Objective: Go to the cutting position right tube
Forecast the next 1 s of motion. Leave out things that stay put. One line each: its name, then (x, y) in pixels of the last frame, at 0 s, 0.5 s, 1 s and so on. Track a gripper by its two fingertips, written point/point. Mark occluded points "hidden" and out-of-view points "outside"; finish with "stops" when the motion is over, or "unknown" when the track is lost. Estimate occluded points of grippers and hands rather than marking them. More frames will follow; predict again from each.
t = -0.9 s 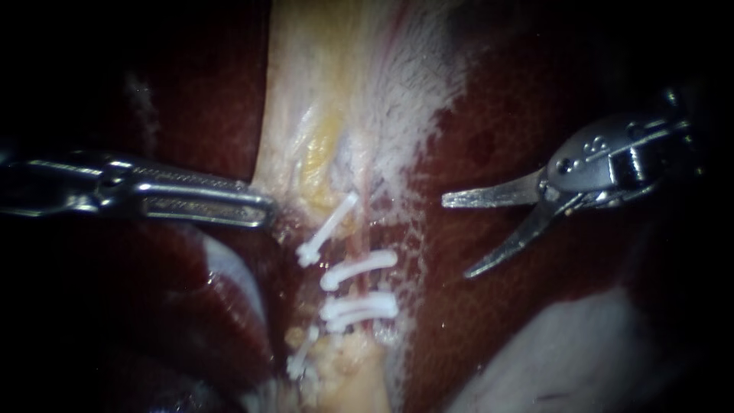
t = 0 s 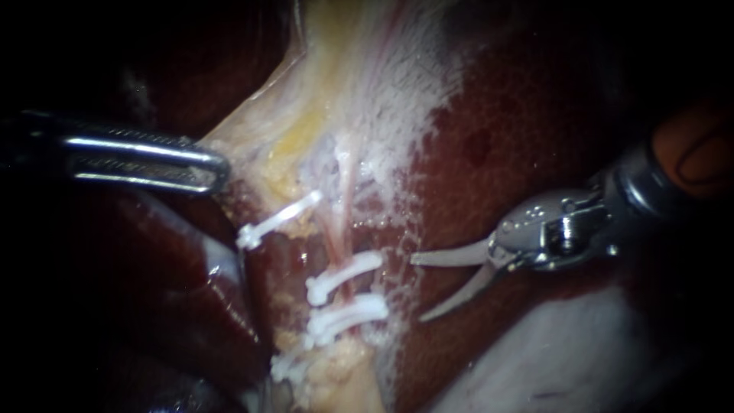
right gripper: (413, 259)/(420, 319) (380, 270)/(376, 308) (355, 281)/(340, 309)

